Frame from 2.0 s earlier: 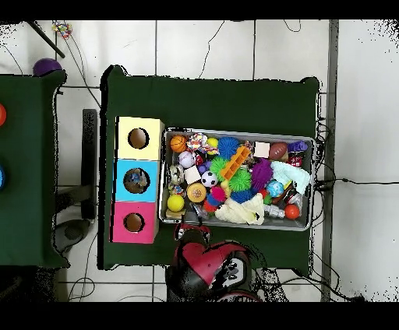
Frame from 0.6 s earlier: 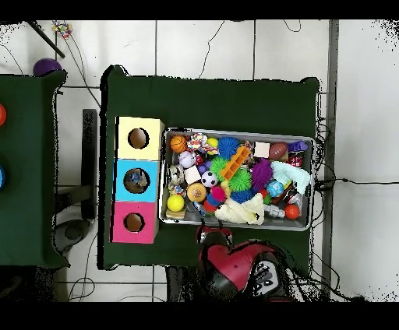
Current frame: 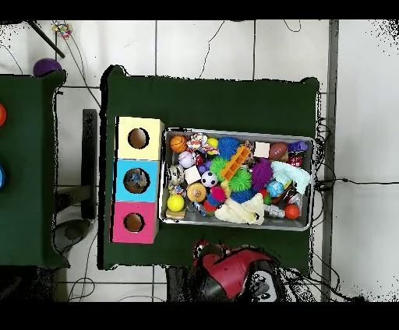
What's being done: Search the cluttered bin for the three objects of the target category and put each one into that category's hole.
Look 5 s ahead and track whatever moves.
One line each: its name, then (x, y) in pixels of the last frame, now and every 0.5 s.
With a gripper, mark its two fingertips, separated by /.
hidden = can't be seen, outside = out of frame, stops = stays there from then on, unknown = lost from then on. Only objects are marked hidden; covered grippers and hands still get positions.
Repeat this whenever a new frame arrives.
robot gripper: (201, 233)/(218, 236) (206, 239)/(221, 244) (208, 239)/(221, 247) (203, 234)/(215, 243) (196, 219)/(208, 228) (189, 204)/(201, 214) (179, 194)/(191, 204) (174, 188)/(186, 196) (186, 186)/(198, 195) (204, 188)/(216, 197) (189, 198)/(201, 207)

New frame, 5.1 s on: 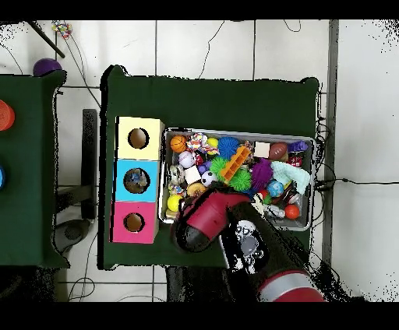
robot gripper: (187, 199)/(199, 208) (182, 208)/(195, 215) (183, 215)/(196, 222) (194, 220)/(208, 227) (197, 221)/(210, 229) (186, 220)/(199, 228) (183, 219)/(196, 227) (186, 217)/(199, 225) stops

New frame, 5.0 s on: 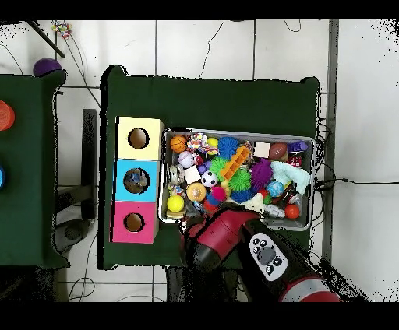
robot gripper: (186, 214)/(199, 222) (187, 213)/(200, 221) (188, 211)/(201, 219) (188, 209)/(201, 217) (185, 207)/(198, 215) (179, 205)/(192, 213) (177, 202)/(190, 210) (179, 197)/(192, 205) (184, 192)/(197, 200) (185, 190)/(198, 198) (177, 192)/(190, 200)

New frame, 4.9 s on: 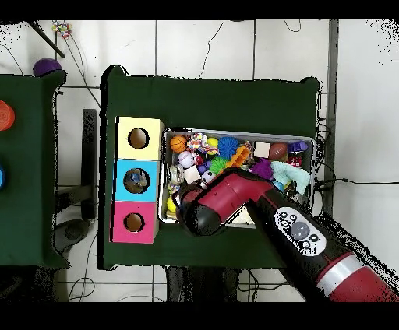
yellow ball: (175, 204) hidden (175, 204) (175, 204) (175, 204) (175, 204) (179, 205) (184, 205) (181, 206) (179, 206) (178, 206)
wooden block: (176, 214) hidden (176, 214) (176, 214) (175, 215) (175, 215) (185, 215) (197, 215) (197, 215) (196, 215) (193, 215)
blue and silver wrapped packet: hidden hidden hidden (200, 210) (200, 210) (199, 210) (206, 213) (216, 217) (218, 217) (217, 217) (212, 217)
robot gripper: (181, 190)/(194, 198) (175, 196)/(188, 204) (185, 200)/(198, 208) (200, 204)/(213, 212) (187, 208)/(200, 210) (171, 212)/(186, 207) (181, 215)/(196, 209) (194, 217)/(208, 210) (194, 218)/(209, 211) (192, 217)/(207, 210) (185, 217)/(201, 211)

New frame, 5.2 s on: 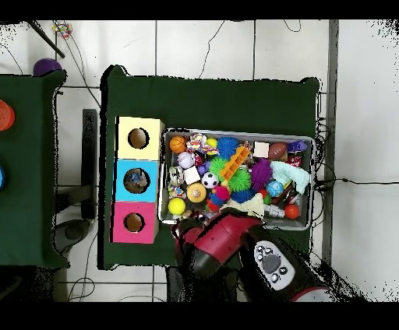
wooden block: (191, 216) hidden (183, 216) (191, 215) (192, 215) hidden (192, 215) stops
robot gripper: (181, 217)/(196, 211) (166, 216)/(181, 210) (168, 217)/(183, 210) (186, 217)/(201, 210) (193, 215)/(208, 209) (183, 217)/(198, 210) (186, 217)/(201, 210) (193, 215)/(208, 209) stops

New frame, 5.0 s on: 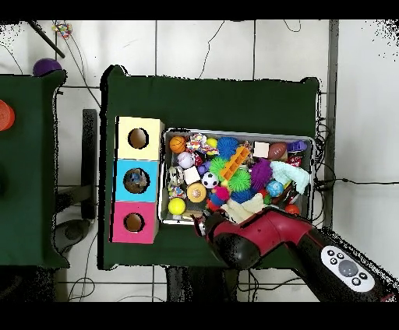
robot gripper: (193, 215)/(208, 209) (198, 215)/(210, 209) (200, 214)/(209, 209) (201, 214)/(209, 210) (201, 214)/(209, 210) (199, 215)/(211, 209) (199, 216)/(213, 209) (198, 217)/(211, 210) (193, 219)/(208, 211) (200, 214)/(214, 207) (208, 209)/(221, 202)

